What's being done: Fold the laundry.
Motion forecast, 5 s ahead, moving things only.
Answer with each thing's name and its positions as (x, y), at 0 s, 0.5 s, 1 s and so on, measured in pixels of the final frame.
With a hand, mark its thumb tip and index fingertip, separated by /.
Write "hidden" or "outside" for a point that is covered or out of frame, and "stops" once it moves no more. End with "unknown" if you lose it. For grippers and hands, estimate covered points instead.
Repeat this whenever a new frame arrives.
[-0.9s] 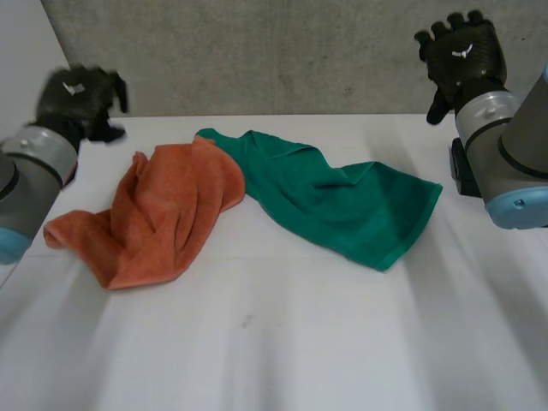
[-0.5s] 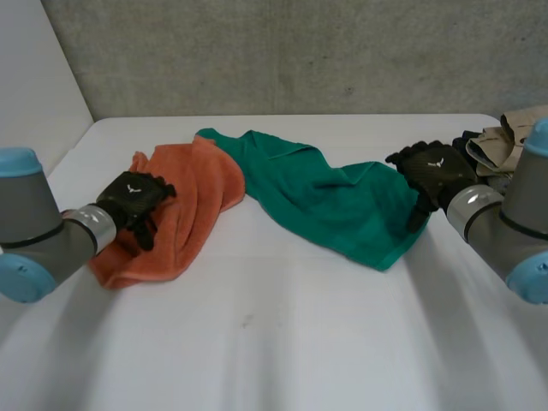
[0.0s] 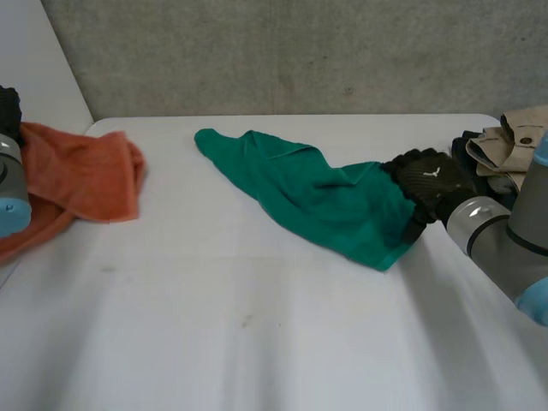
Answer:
orange towel: (60, 184) (59, 202) (58, 210) stops
green towel: (325, 195) (321, 192) (318, 186) (306, 203) (287, 236) (272, 257) (269, 259) (269, 258) (274, 252) (290, 231) (293, 182)
left robot hand: (24, 142)/(21, 120) (108, 193)/(119, 135) (176, 208)/(192, 139) (200, 225)/(218, 153) (200, 260)/(222, 178) (193, 270)/(223, 204) (176, 259)/(204, 226) (169, 249)/(193, 215) (151, 236)/(184, 187) (117, 198)/(138, 166) (88, 131)/(98, 110)
right robot hand: (408, 238)/(384, 168) (386, 237)/(368, 198) (349, 179)/(325, 146) (343, 157)/(319, 123) (365, 183)/(349, 158) (378, 209)/(364, 188) (388, 230)/(373, 209) (398, 233)/(382, 211) (423, 213)/(405, 191) (468, 200)/(444, 180) (486, 150)/(466, 130)

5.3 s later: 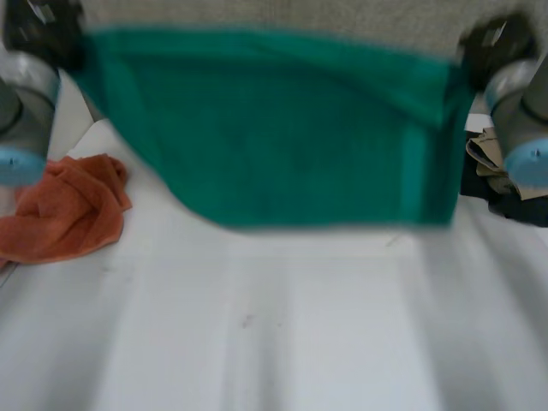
green towel: (283, 128) (287, 173) (288, 200) (287, 200) (289, 198) (289, 195) (284, 188) (280, 143) (276, 97) (285, 138) (294, 180)
left robot hand: (75, 65)/(81, 47) (115, 179)/(125, 144) (133, 244)/(147, 198) (123, 236)/(140, 193) (134, 222)/(142, 203) (125, 209)/(131, 193) (72, 182)/(76, 166) (84, 139)/(87, 123) (96, 96)/(98, 80) (112, 136)/(113, 121) (127, 176)/(129, 161)
right robot hand: (473, 87)/(463, 65) (451, 178)/(435, 142) (450, 239)/(424, 193) (473, 259)/(435, 208) (478, 289)/(438, 239) (431, 235)/(409, 208) (519, 164)/(492, 141) (480, 139)/(461, 114) (442, 113)/(431, 87) (433, 179)/(417, 149) (425, 245)/(403, 211)

